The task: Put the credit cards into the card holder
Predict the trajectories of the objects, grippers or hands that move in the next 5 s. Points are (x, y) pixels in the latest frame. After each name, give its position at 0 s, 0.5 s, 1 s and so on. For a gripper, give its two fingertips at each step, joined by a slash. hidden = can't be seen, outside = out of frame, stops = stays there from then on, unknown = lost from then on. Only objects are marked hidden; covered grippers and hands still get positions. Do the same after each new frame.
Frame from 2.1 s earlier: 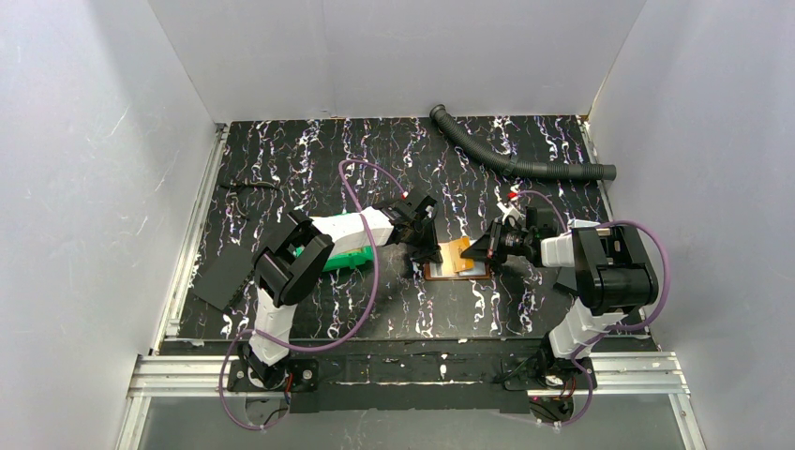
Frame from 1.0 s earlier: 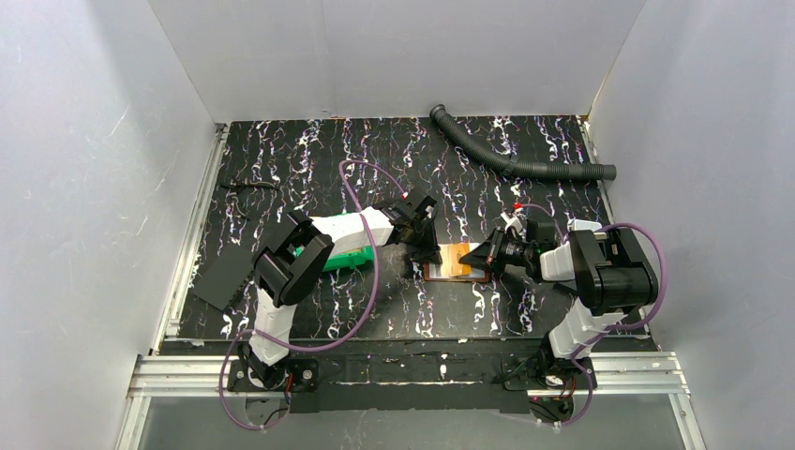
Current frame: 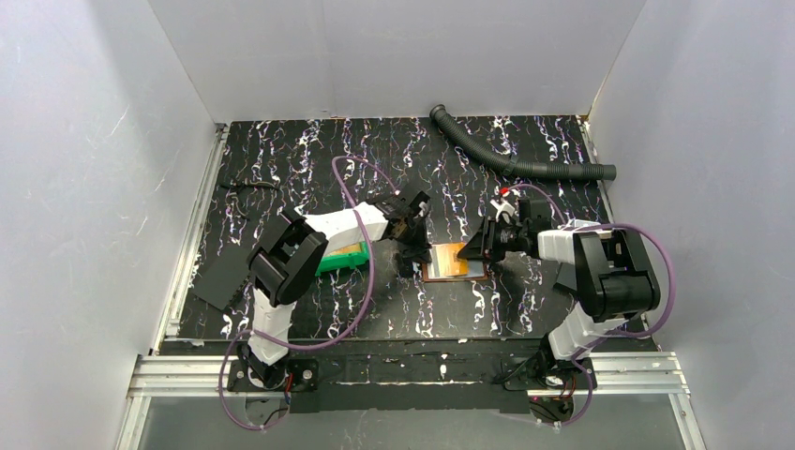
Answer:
robot's left gripper: (427, 260)/(430, 259) (423, 263)/(426, 262) (424, 263)/(427, 263) (424, 264)/(427, 263) (424, 263)/(427, 263) (422, 263)/(425, 262) (426, 262)/(429, 262) (435, 261)/(438, 260) (412, 239)/(420, 238) (317, 223)/(342, 215) (292, 243)/(320, 234)
robot's right gripper: (459, 254)/(463, 256) (462, 257)/(462, 257) (451, 258)/(451, 258) (446, 256)/(446, 256) (446, 255)/(446, 255) (451, 247)/(457, 248) (456, 251)/(467, 252) (451, 248)/(458, 249) (445, 228)/(456, 227) (350, 239)/(366, 237) (322, 232)/(342, 231)

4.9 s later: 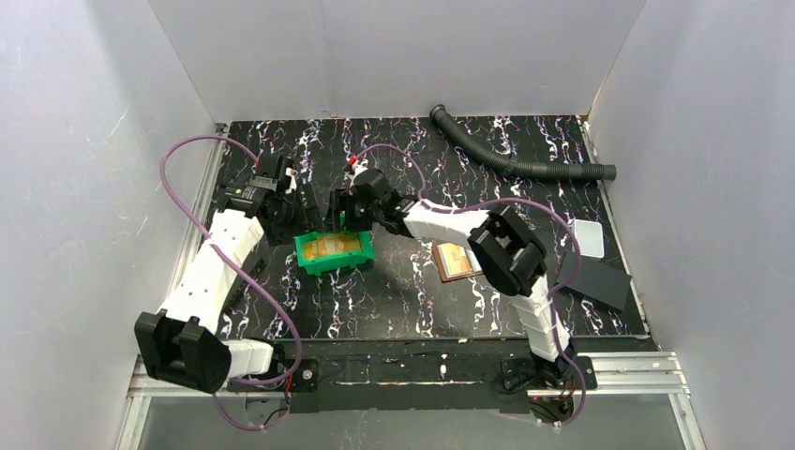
orange credit card: (342, 245) (343, 245) (344, 245) (344, 245) (344, 245) (343, 245) (342, 244) (344, 241) (346, 215) (391, 207) (421, 205)
robot's left gripper: (292, 240)/(321, 230) (289, 248)/(318, 240) (288, 249)/(317, 240) (290, 249)/(318, 240) (289, 249)/(318, 240) (281, 251)/(310, 242) (281, 251)/(311, 241) (283, 251)/(312, 241) (291, 243)/(320, 232) (375, 225)/(392, 207) (420, 216)/(425, 210)
robot's right gripper: (322, 230)/(341, 228) (321, 240)/(342, 236) (326, 243)/(347, 237) (327, 247)/(349, 238) (321, 245)/(342, 237) (323, 247)/(341, 240) (331, 243)/(338, 241) (342, 238)/(342, 238) (337, 210)/(337, 210) (404, 197)/(404, 197) (416, 200)/(416, 200)

